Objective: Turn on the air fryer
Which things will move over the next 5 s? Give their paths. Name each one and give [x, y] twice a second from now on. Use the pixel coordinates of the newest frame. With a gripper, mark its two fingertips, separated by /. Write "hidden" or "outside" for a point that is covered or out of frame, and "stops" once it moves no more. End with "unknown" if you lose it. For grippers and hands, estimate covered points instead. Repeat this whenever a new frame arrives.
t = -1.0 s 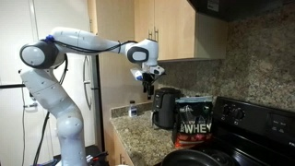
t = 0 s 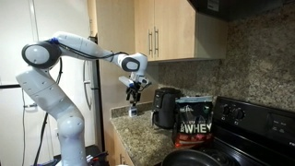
black two-finger robot gripper: [135, 105]/[128, 100] [138, 104]/[133, 100] [141, 103]/[138, 101] [144, 103]/[142, 101] [146, 104]/[145, 103] [148, 105]/[147, 104] [149, 105]/[148, 104] stops

